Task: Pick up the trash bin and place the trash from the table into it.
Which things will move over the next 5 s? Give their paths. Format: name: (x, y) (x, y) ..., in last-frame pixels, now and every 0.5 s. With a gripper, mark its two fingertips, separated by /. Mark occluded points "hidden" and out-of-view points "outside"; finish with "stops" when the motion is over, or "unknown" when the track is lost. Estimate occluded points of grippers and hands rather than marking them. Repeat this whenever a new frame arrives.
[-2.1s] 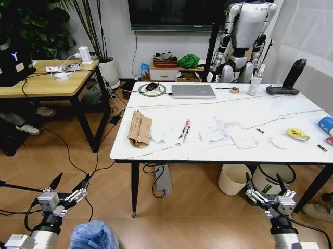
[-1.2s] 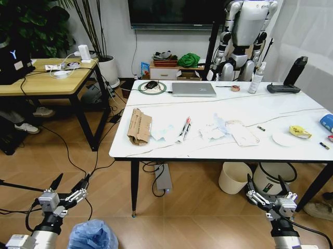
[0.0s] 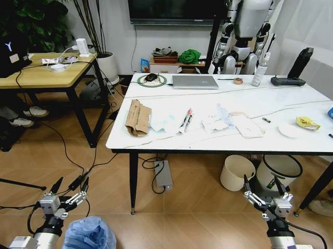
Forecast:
trash bin with blue liner: (89, 238) (88, 238) (86, 237) (85, 236) (83, 235) (82, 234) (81, 233) (79, 232) stops
black and white wrapper with red end: (186, 121) (186, 117) (187, 113) (187, 110) (188, 106) (188, 102) (189, 97) (190, 92) stops
brown cardboard piece: (138, 118) (137, 114) (137, 110) (137, 106) (136, 102) (135, 98) (134, 93) (133, 88) stops
light blue face mask: (163, 124) (163, 120) (163, 115) (163, 111) (163, 107) (163, 103) (163, 98) (163, 92) stops
crumpled white paper: (217, 120) (218, 116) (220, 112) (221, 108) (222, 104) (223, 99) (225, 94) (227, 89) (227, 88) stops
robot's left gripper: (63, 179)/(86, 178) (60, 181)/(83, 179) (61, 187)/(83, 186) (60, 189)/(83, 188) (56, 193)/(79, 191) (50, 213)/(72, 208) (43, 226)/(66, 220) (39, 233)/(62, 227) (37, 238)/(60, 232) (42, 238)/(62, 232) (50, 236)/(58, 233)
robot's right gripper: (273, 178)/(247, 178) (270, 179)/(244, 179) (272, 177)/(246, 177) (264, 178)/(239, 179) (258, 179)/(234, 180) (248, 179)/(225, 181) (248, 178)/(225, 180) (246, 178)/(223, 180) (246, 180)/(223, 182) (247, 180)/(224, 182) (248, 178)/(225, 180)

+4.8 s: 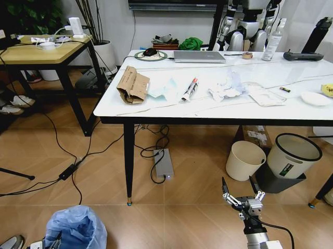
trash bin with blue liner: (76, 231) (81, 230) (86, 228) (103, 223) (119, 218) (127, 215) (133, 215) (134, 211) (134, 208) (136, 210) (137, 211)
black and white wrapper with red end: (190, 89) (190, 89) (190, 89) (189, 93) (189, 96) (189, 100) (188, 105) (188, 109) (187, 113) (186, 117) (186, 121)
brown cardboard piece: (133, 85) (133, 85) (133, 85) (134, 88) (134, 92) (135, 96) (136, 101) (136, 106) (137, 110) (138, 114) (138, 118)
light blue face mask: (163, 90) (163, 90) (163, 90) (163, 93) (163, 96) (163, 101) (163, 106) (163, 111) (163, 115) (163, 119) (163, 123)
crumpled white paper: (227, 87) (227, 87) (227, 87) (226, 90) (225, 93) (223, 98) (222, 103) (221, 107) (219, 111) (218, 116) (217, 119)
robot's left gripper: (47, 236)/(59, 233) (55, 234)/(56, 233) (61, 226)/(61, 226) (80, 215)/(80, 215) (95, 206)/(95, 206) (101, 206)/(101, 206) (106, 203)/(106, 203) (108, 198)/(108, 198) (109, 193)/(109, 193) (110, 195)/(111, 195) (111, 196)/(111, 196)
robot's right gripper: (248, 178)/(225, 180) (248, 178)/(225, 180) (248, 178)/(225, 180) (248, 178)/(225, 181) (248, 183)/(225, 185) (247, 186)/(224, 189) (246, 185)/(224, 188) (252, 183)/(229, 185) stops

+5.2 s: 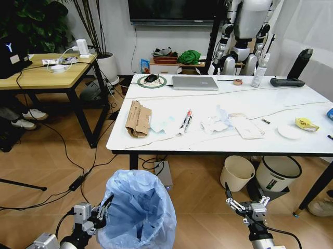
trash bin with blue liner: (137, 212) (136, 212) (135, 212) (136, 211) (134, 210) (131, 211) (128, 213) (125, 220) (116, 222) stops
black and white wrapper with red end: (186, 122) (185, 126) (185, 129) (184, 132) stops
brown cardboard piece: (138, 119) (139, 122) (139, 126) (140, 129) stops
light blue face mask: (163, 125) (163, 129) (163, 132) (163, 135) stops
crumpled white paper: (216, 121) (215, 125) (215, 128) (214, 131) stops
robot's left gripper: (111, 196)/(111, 196) (111, 197)/(111, 197) (109, 196)/(109, 196) (110, 195)/(111, 195) (109, 192)/(109, 192) (107, 195)/(108, 195) (107, 197)/(107, 197) (99, 204)/(99, 204) (84, 209)/(84, 209) (85, 209)/(85, 209) (87, 207)/(87, 207)
robot's right gripper: (252, 183)/(228, 185) (252, 184)/(228, 186) (251, 184)/(228, 186) (252, 183)/(228, 186) (251, 184)/(228, 186) (256, 184)/(232, 186) (256, 182)/(232, 184) (259, 148)/(237, 147) (220, 130)/(202, 128) (197, 137)/(180, 135) (189, 137)/(176, 136)

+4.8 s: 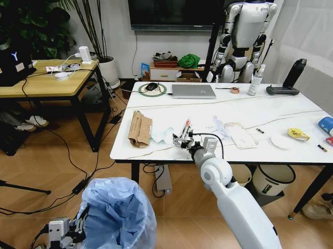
trash bin with blue liner: (117, 220) (117, 220) (121, 218) (125, 216) (127, 214) (125, 212) stops
black and white wrapper with red end: (184, 132) (183, 131) (185, 128) (147, 138) (126, 157) (129, 191) (131, 217) (130, 222) stops
robot's left gripper: (87, 207)/(87, 207) (87, 207)/(87, 207) (92, 205)/(92, 205) (100, 201)/(100, 201) (99, 202)/(99, 202) (97, 200)/(97, 200) (96, 199)/(96, 199) (94, 200)/(95, 200) stops
robot's right gripper: (191, 137)/(175, 136) (185, 138)/(179, 138) (188, 137)/(188, 137) (168, 129)/(168, 129) (121, 184)/(120, 184) (123, 192)/(121, 195) (136, 159)/(123, 172) (141, 130)/(122, 138) (143, 129)/(124, 139) (135, 134)/(123, 140) (136, 136)/(135, 137)

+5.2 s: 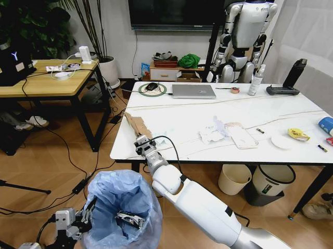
trash bin with blue liner: (122, 212) (122, 211) (120, 210) (117, 207) (117, 206) (118, 208) (118, 210) (118, 211) (119, 210) (120, 208) (120, 207)
black and white wrapper with red end: (130, 219) (130, 218) (128, 216) (126, 214) (126, 213) (126, 216) (126, 218) (127, 219) (128, 217) (129, 215) (129, 214)
brown cardboard piece: (139, 129) (119, 120) (97, 157) (99, 178) (103, 186) (102, 193) (101, 201) (101, 204) (102, 203) (103, 201) (103, 200)
light blue face mask: (163, 136) (163, 136) (163, 136) (163, 136) (163, 136) (163, 136) (163, 136) (163, 136) (162, 136) (161, 136) (156, 133)
robot's left gripper: (94, 199)/(94, 199) (94, 198)/(94, 198) (91, 196)/(91, 196) (89, 194)/(89, 194) (89, 193)/(89, 193) (92, 195)/(92, 195) (86, 206)/(86, 206) (89, 201)/(89, 201) (88, 200)/(88, 200) (89, 198)/(89, 198) (90, 197)/(90, 197)
robot's right gripper: (139, 135)/(139, 135) (134, 118)/(133, 118) (123, 173)/(123, 173) (126, 190)/(125, 191) (144, 158)/(131, 168) (164, 143)/(144, 154) (173, 141)/(154, 148) (178, 140)/(160, 143) (169, 131)/(154, 133) (165, 134)/(159, 135) (158, 131)/(158, 131)

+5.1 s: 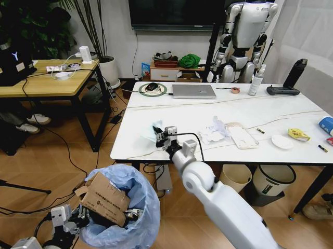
trash bin with blue liner: (120, 207) (120, 206) (119, 205) (119, 205) (120, 205) (122, 204) (126, 203) stops
black and white wrapper with red end: (129, 214) (128, 212) (128, 211) (128, 211) (129, 210) (131, 207) (134, 206) stops
brown cardboard piece: (103, 200) (102, 198) (102, 197) (101, 197) (102, 197) (105, 198) (108, 197) (108, 196) (108, 195) (109, 195) (108, 199)
light blue face mask: (155, 132) (138, 150) (136, 166) (133, 184) (125, 204) (124, 208) (128, 207) stops
crumpled white paper: (214, 132) (214, 132) (214, 132) (214, 132) (214, 132) (214, 132) (214, 132) (214, 132) (213, 130) (212, 130) (162, 137)
robot's left gripper: (90, 197)/(90, 197) (88, 196)/(88, 196) (88, 195)/(88, 195) (89, 194)/(89, 194) (88, 193)/(88, 193) (93, 192)/(93, 192) (97, 190)/(97, 190) stops
robot's right gripper: (154, 128)/(154, 128) (120, 174)/(120, 174) (133, 184)/(127, 191) (143, 177)/(126, 196) (146, 179)/(127, 201) (202, 136)/(183, 143) (241, 124)/(222, 125) (227, 127)/(213, 128) (223, 128)/(218, 128) (221, 126)/(221, 126) (179, 122)/(178, 122)

